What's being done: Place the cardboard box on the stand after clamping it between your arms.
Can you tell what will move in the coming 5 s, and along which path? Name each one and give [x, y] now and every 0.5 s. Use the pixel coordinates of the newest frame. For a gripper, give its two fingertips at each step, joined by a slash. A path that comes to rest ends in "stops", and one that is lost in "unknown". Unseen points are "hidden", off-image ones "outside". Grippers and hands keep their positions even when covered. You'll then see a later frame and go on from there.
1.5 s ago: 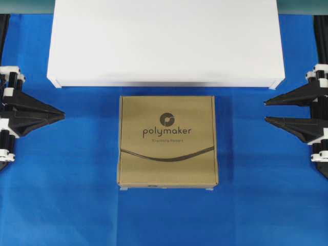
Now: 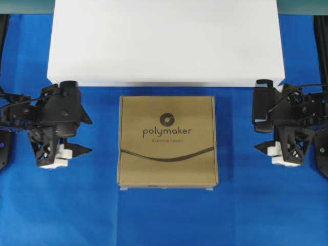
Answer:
brown cardboard box: [168, 142] [168, 142] [168, 142] [168, 142] [168, 140] [169, 128] [171, 117] [173, 96] [170, 70] [170, 46] [170, 26]
robot's left gripper: [96, 119]/[94, 151] [104, 123]/[103, 156] [123, 120]/[121, 153] [129, 123]/[127, 154] [131, 121]/[129, 152] [131, 101]/[130, 137] [131, 90]/[130, 127] [137, 65]/[137, 102] [136, 40]/[139, 76] [137, 19]/[140, 53] outside/[147, 28]
robot's right gripper: [250, 153]/[252, 118] [241, 150]/[244, 118] [217, 149]/[220, 118] [206, 149]/[207, 119] [204, 148]/[205, 118] [211, 135]/[213, 100] [214, 127]/[217, 91] [214, 112]/[218, 78] [212, 87]/[219, 54] [205, 56]/[210, 24] [205, 35]/[210, 5]

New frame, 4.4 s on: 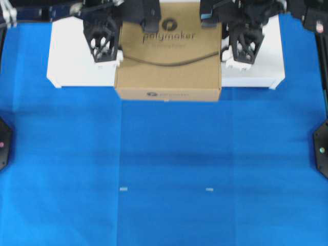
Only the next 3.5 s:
brown cardboard box: [170, 52] [169, 27] [173, 24] [171, 27] [168, 30] [169, 32] [171, 33] [171, 33]
robot's left gripper: [135, 26]/[138, 60] outside/[145, 27] outside/[148, 31] outside/[144, 26] outside/[142, 32] [128, 4]/[134, 36] [113, 5]/[121, 36] [91, 8]/[100, 43]
robot's right gripper: [205, 61]/[209, 29] [205, 36]/[211, 6] [207, 23]/outside [206, 34]/[211, 5] [205, 38]/[210, 11] [209, 40]/[215, 13] [224, 39]/[233, 13] [240, 38]/[252, 8]

